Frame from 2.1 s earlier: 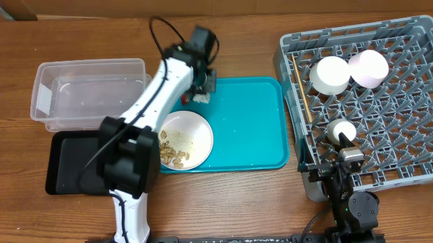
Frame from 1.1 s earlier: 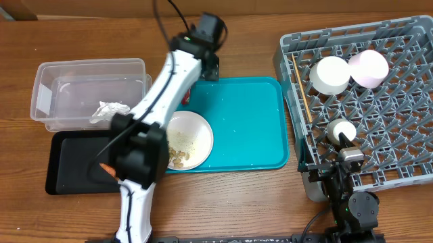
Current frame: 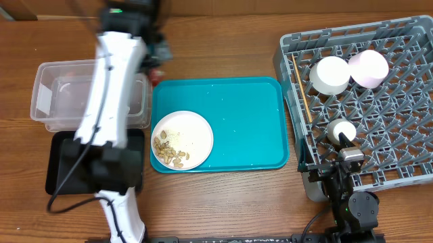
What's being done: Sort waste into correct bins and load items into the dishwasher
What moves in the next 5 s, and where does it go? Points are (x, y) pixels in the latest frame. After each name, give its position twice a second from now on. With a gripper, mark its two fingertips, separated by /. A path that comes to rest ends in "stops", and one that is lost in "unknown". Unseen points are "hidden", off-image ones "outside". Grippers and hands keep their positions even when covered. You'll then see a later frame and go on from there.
red wrapper: (155, 73) (119, 86) (116, 98) (125, 94) (125, 91) (125, 91) (125, 91) hidden hidden (125, 91) (125, 91)
pale pink plate: (182, 140) (182, 140) (182, 140) (182, 140) (182, 140) (180, 132) (166, 114) (126, 126) (114, 137) (111, 146) (107, 143)
rice and peanut scraps: (173, 148) (173, 148) (173, 148) (173, 148) (173, 148) (170, 140) (158, 124) (122, 142) (112, 159) (112, 175) (112, 174)
robot's left gripper: (148, 66)/(149, 66) (102, 93)/(122, 77) (181, 104)/(200, 106) (211, 137)/(225, 141) (210, 145)/(211, 146) (210, 144)/(210, 144) (198, 118)/(199, 118) (142, 113)/(142, 113) (135, 124)/(135, 123) (127, 133)/(127, 133) (118, 142)/(118, 142)

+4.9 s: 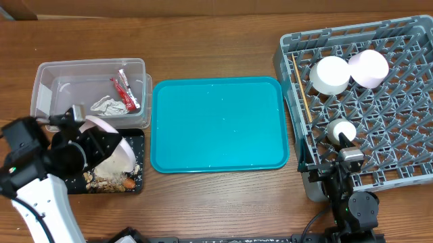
pale pink plate: (108, 144) (103, 142) (132, 94) (183, 53) (283, 52) (307, 68) (310, 76) stops
robot's left gripper: (120, 137)/(120, 137) (110, 145)/(111, 145) (120, 140)/(120, 140) (196, 61)/(196, 61) (300, 57)/(300, 57) (304, 68)/(306, 68) (236, 73)/(268, 73) (109, 98)/(158, 105) (19, 181)/(90, 188) (75, 130)/(129, 142) (97, 127)/(143, 135)

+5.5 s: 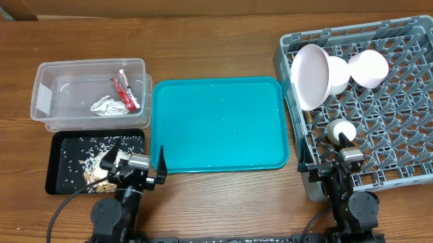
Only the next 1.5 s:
robot's left gripper: (121, 139)/(160, 147) (131, 139)/(168, 148) stops

